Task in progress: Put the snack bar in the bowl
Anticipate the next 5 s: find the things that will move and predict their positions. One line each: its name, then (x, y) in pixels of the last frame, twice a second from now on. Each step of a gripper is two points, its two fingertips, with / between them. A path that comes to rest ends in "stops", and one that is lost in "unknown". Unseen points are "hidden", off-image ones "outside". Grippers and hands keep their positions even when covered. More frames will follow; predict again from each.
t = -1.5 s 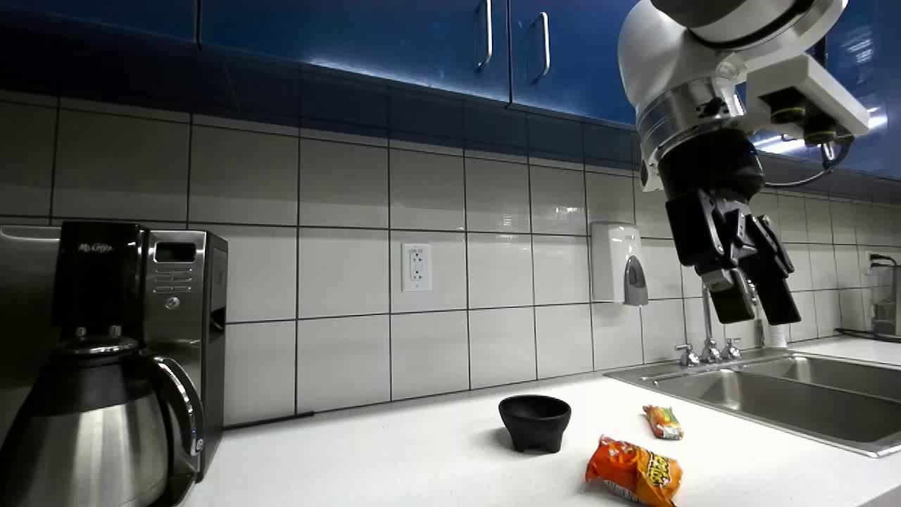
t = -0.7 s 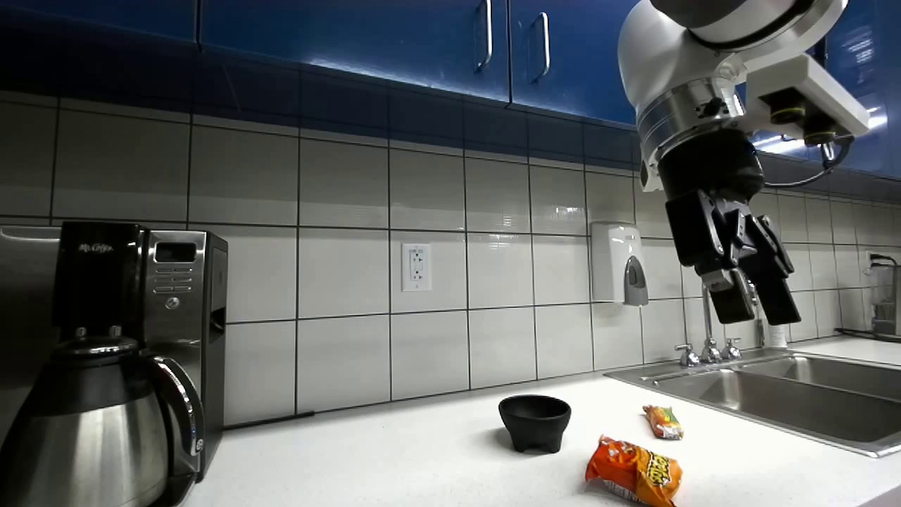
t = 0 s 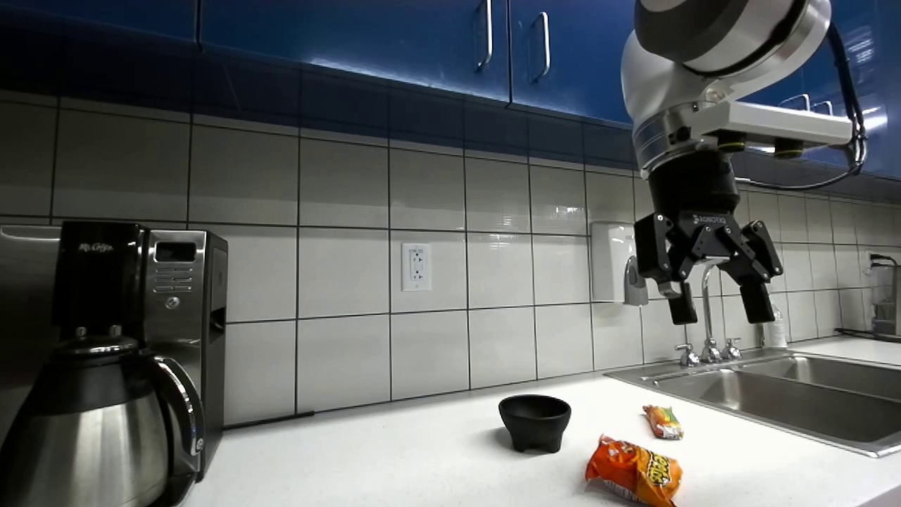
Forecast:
gripper: (755, 322)/(690, 324) (758, 324)/(692, 328) (728, 338)/(667, 340) (716, 351)/(658, 353) (713, 360)/(657, 362) (707, 372)/(654, 373) (704, 379)/(654, 380) (707, 386)/(658, 387) (704, 399)/(655, 399) (701, 409)/(653, 409) (697, 413)/(650, 413)

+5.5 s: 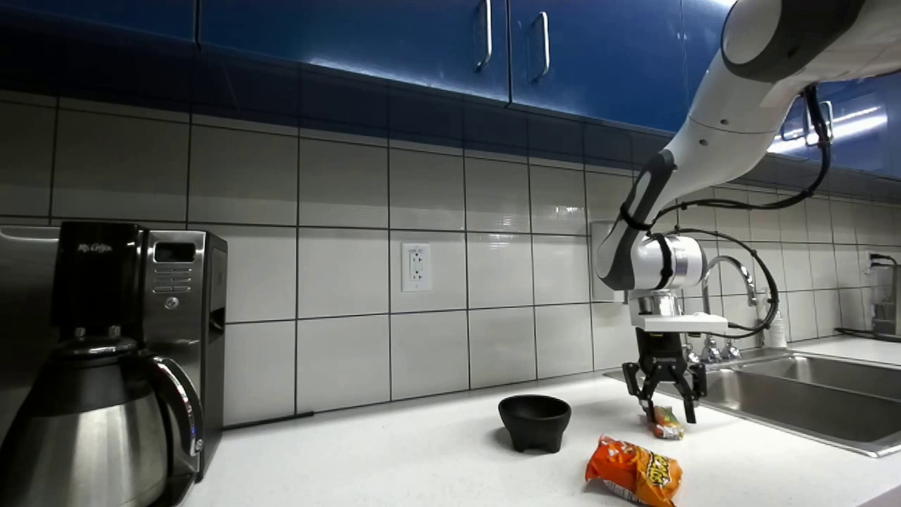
small orange-wrapped snack bar: (663, 421) (663, 418) (645, 399) (625, 375) (607, 370) (593, 374) (584, 381) (574, 388) (565, 395) (555, 402) (549, 413)
gripper: (691, 423)/(654, 422) (683, 426)/(661, 426) (663, 406)/(643, 406) (641, 378)/(622, 378) (623, 372)/(606, 373) (609, 377)/(596, 379) (605, 386)/(595, 390) (587, 386)/(579, 391) (572, 389)/(566, 395) (570, 400)/(565, 407) (566, 386)/(557, 399)

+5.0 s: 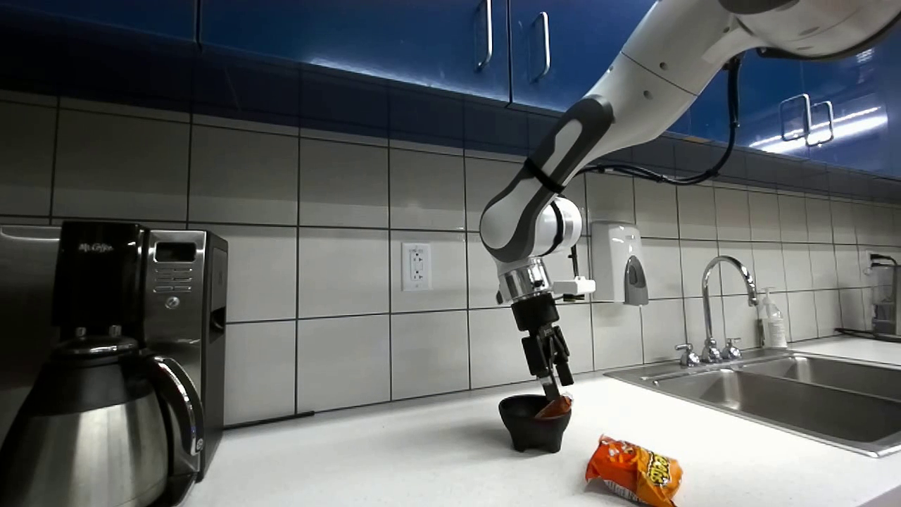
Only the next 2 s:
gripper: (566, 386)/(557, 399) (565, 362)/(555, 374) (596, 360)/(586, 372) (639, 364)/(633, 376) (688, 362)/(688, 377)

